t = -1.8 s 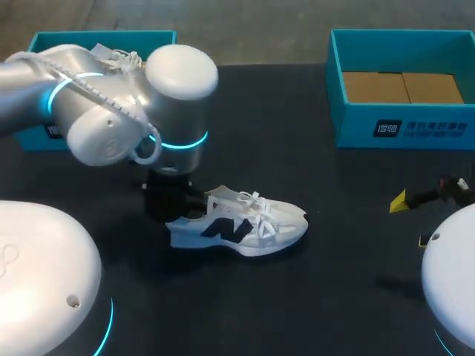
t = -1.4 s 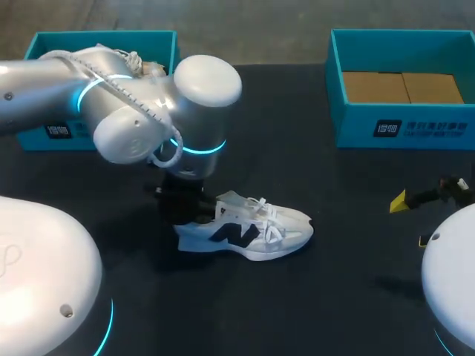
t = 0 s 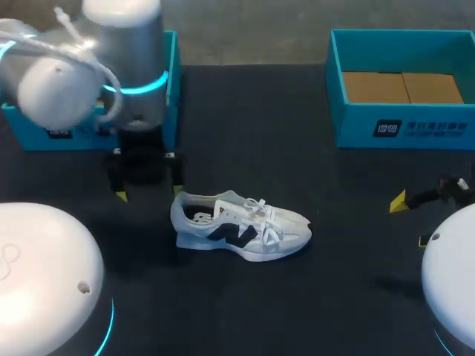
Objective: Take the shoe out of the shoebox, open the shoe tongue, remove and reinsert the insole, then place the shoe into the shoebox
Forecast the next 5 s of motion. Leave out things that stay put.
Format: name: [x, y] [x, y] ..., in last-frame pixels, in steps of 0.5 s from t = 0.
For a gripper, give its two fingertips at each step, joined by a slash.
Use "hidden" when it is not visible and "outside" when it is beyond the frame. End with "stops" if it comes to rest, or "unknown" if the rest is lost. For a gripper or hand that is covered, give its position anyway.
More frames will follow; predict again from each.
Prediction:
robot's left gripper: [172, 192]/[129, 197] [160, 176]/[117, 189] [161, 168]/[124, 192] [153, 160]/[120, 189] [153, 161]/[119, 190] [148, 171]/[120, 203] [142, 185]/[122, 219] [120, 194]/[104, 230] [98, 207]/[84, 243] [99, 211]/[86, 246] [106, 211]/[92, 246]

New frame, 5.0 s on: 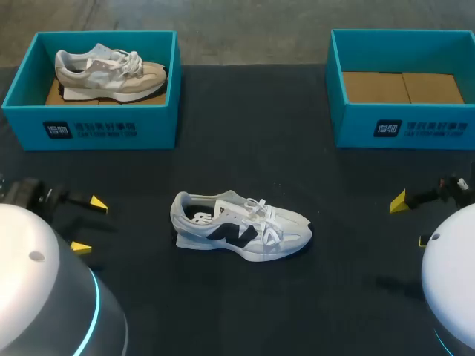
robot's left gripper: [106, 211]/[92, 246] [107, 206]/[90, 240] [107, 200]/[92, 233] [119, 201]/[109, 234] [125, 202]/[117, 234] [144, 195]/[136, 224] [154, 195]/[146, 224] [166, 199]/[158, 230] [172, 202]/[165, 232] [178, 202]/[171, 232] [185, 204]/[177, 235]

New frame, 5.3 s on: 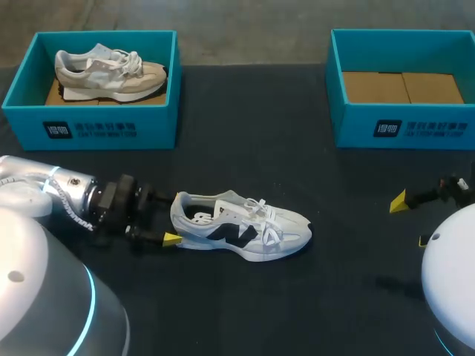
robot's left gripper: [189, 207]/[181, 237] [195, 208]/[188, 238] [202, 209]/[195, 238] [207, 209]/[201, 239] stops
robot's right gripper: [392, 210]/[418, 240] [392, 210]/[418, 240] [392, 210]/[418, 240] [392, 210]/[418, 240] [392, 210]/[418, 240] [392, 210]/[418, 240] [375, 199]/[409, 224] [323, 188]/[366, 207] [278, 178]/[323, 197] [253, 173]/[300, 191] [254, 173]/[301, 187]

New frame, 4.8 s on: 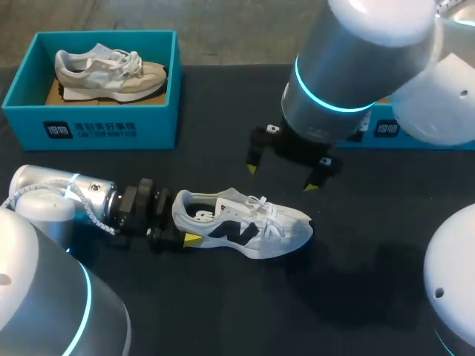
robot's right gripper: [255, 170]/[302, 185] [250, 175]/[296, 189] [224, 178]/[270, 184] [205, 179]/[250, 180] [195, 191]/[239, 188] [188, 203]/[230, 197] [194, 209]/[234, 197] [209, 213]/[244, 197] [216, 215]/[245, 196] [231, 215]/[253, 194] [236, 215]/[257, 194]

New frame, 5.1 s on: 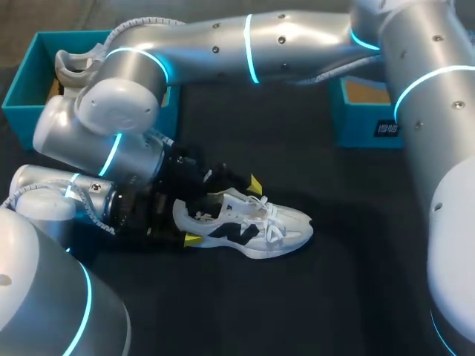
robot's right gripper: [238, 215]/[260, 193] [235, 215]/[262, 195] [227, 219]/[255, 201] [236, 213]/[259, 199] [242, 208]/[260, 199] [247, 207]/[263, 200] [251, 204]/[252, 203] [262, 203]/[263, 203] [276, 203]/[277, 203] [282, 206]/[283, 206] [287, 209]/[289, 210]

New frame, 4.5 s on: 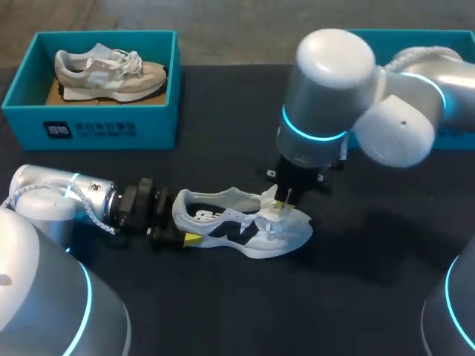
robot's right gripper: [282, 206]/[283, 206] [287, 209]/[289, 210] [271, 192]/[302, 204] [239, 177]/[285, 184] [228, 179]/[249, 174] [228, 177]/[228, 177] [235, 176]/[235, 176] [226, 182]/[226, 182] [217, 185]/[217, 185] [204, 194]/[204, 194] [197, 203]/[197, 203]

